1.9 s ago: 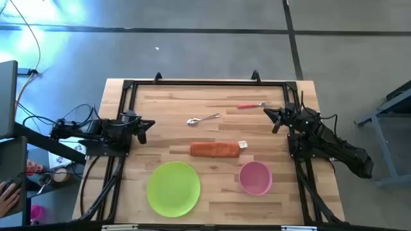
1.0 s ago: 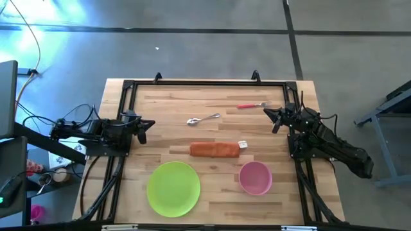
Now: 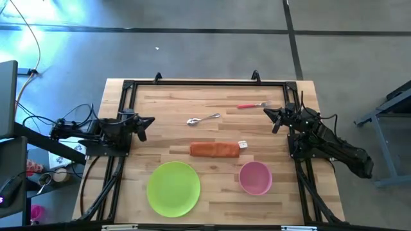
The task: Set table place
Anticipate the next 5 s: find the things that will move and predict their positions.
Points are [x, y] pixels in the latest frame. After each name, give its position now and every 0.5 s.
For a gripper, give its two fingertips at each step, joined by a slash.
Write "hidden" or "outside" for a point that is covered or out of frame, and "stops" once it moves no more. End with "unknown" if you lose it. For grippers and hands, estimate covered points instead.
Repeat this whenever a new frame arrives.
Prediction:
green plate: [173, 189] [173, 189] [173, 189] [173, 189] [173, 189] [173, 189] [173, 189] [179, 189] [193, 187] [207, 186] [213, 186]
robot's left gripper: [155, 119]/[155, 119] [156, 118]/[156, 118] [156, 120]/[156, 120] [162, 130]/[162, 130] [160, 145]/[160, 145] [145, 167]/[145, 167] [136, 183]/[136, 183] [142, 192]/[142, 192] [159, 188]/[159, 188] [178, 182]/[178, 182] [184, 179]/[184, 179]
robot's right gripper: [263, 109]/[263, 109] [263, 109]/[263, 109] [265, 107]/[265, 107] [276, 88]/[276, 88] [253, 79]/[253, 79] [247, 81]/[247, 81] [245, 85]/[245, 85] [245, 86]/[245, 86] [245, 87]/[245, 87] [246, 87]/[246, 87] [251, 89]/[251, 89]

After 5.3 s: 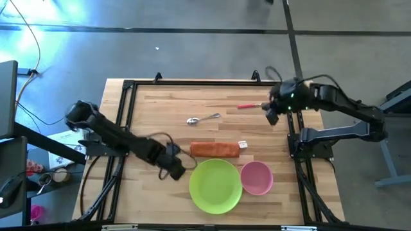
pink bowl: [257, 178] [257, 178] [257, 178] [257, 178] [256, 174] [253, 169] [227, 168] [217, 177] [213, 183] stops
robot's left gripper: [175, 164]/[175, 164] [169, 120]/[170, 120] [170, 110]/[173, 113] stops
robot's right gripper: [263, 110]/[263, 110] [272, 143]/[272, 143] [264, 157]/[268, 153] [260, 169]/[267, 163] [264, 171]/[268, 167] [260, 153]/[260, 153] [230, 150]/[230, 150] [217, 169]/[217, 169] [219, 170]/[219, 170] [221, 173]/[221, 173] [219, 174]/[220, 173]

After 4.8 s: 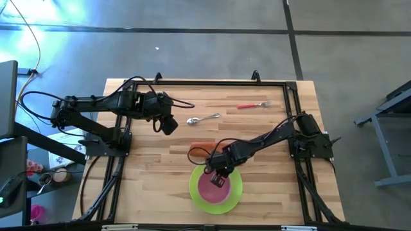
fork with pink handle: [254, 105] [254, 105] [254, 105] hidden hidden [254, 105] [254, 105] [254, 106] [247, 106] [235, 114] [228, 125]
robot's left gripper: [169, 111]/[173, 116] [169, 111]/[173, 116] [169, 112]/[173, 116] [170, 111]/[173, 116] [169, 111]/[173, 116] [169, 112]/[173, 116] [169, 112]/[173, 116] [169, 112]/[173, 116] [178, 112]/[182, 117] [202, 110]/[204, 114] [210, 120]/[210, 124]
robot's right gripper: [220, 174]/[220, 174] [223, 174]/[225, 171] [226, 150]/[229, 146] [239, 121]/[242, 116] [247, 113]/[249, 108] [254, 104]/[255, 100] [254, 107]/[254, 103] [254, 109]/[254, 108] [249, 103]/[249, 103] [234, 118]/[234, 118] [231, 128]/[231, 128]

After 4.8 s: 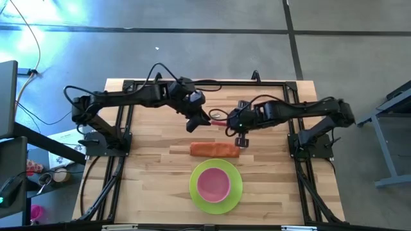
fork with pink handle: [229, 124] [227, 127] [228, 128] [230, 129] [231, 130] hidden hidden hidden hidden [216, 133] hidden
robot's left gripper: [210, 120]/[210, 124] [211, 123]/[211, 127] [214, 127]/[214, 131] [215, 125]/[214, 129] [204, 130]/[205, 133] [209, 127]/[209, 131] [205, 130]/[206, 134] [208, 130]/[209, 134] [205, 132]/[206, 135] [207, 131]/[208, 135] [209, 132]/[209, 132]
robot's right gripper: [232, 126]/[232, 126] [224, 128]/[224, 128] [224, 128]/[224, 128] [225, 129]/[225, 129] [237, 136]/[237, 136] [230, 132]/[230, 132] [219, 127]/[219, 127] [220, 129]/[220, 129] [222, 124]/[222, 124] stops

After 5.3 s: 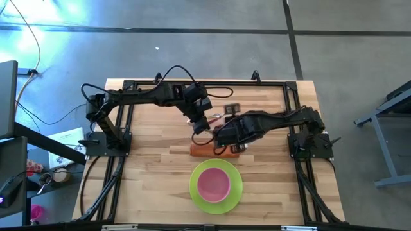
fork with pink handle: [220, 117] [204, 125] [188, 132] [177, 158] [177, 178] [176, 180] stops
robot's left gripper: [209, 130]/[209, 130] [209, 135]/[209, 136] [188, 141]/[188, 142] [179, 169]/[179, 169] [179, 188]/[179, 188] [179, 191]/[180, 191] [179, 191]/[183, 191] [168, 198]/[174, 198] [151, 170]/[156, 170] [156, 155]/[157, 155] [164, 161]/[164, 161]
robot's right gripper: [228, 127]/[228, 122] [250, 110]/[252, 104] [253, 107]/[255, 101] [253, 102]/[256, 95] [253, 100]/[256, 93] [253, 100]/[255, 93] [253, 100]/[255, 93] [253, 101]/[255, 94] [252, 101]/[254, 94] [252, 96]/[255, 89] [252, 96]/[255, 89]

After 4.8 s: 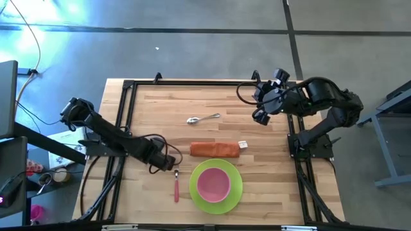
robot's left gripper: [161, 160]/[161, 160] [168, 164]/[168, 164] [173, 165]/[173, 165] [172, 165]/[172, 165] [169, 172]/[169, 172] [163, 137]/[163, 137] [155, 128]/[155, 128] [156, 130]/[156, 130] [156, 130]/[156, 130] stops
robot's right gripper: [252, 96]/[255, 89] [252, 96]/[255, 89] [252, 96]/[255, 89] [252, 97]/[255, 90] [249, 101]/[252, 95] [222, 137]/[222, 137] [209, 170]/[209, 170] [216, 186]/[216, 186] [223, 189]/[223, 189] [229, 194]/[229, 194] [213, 147]/[213, 147]

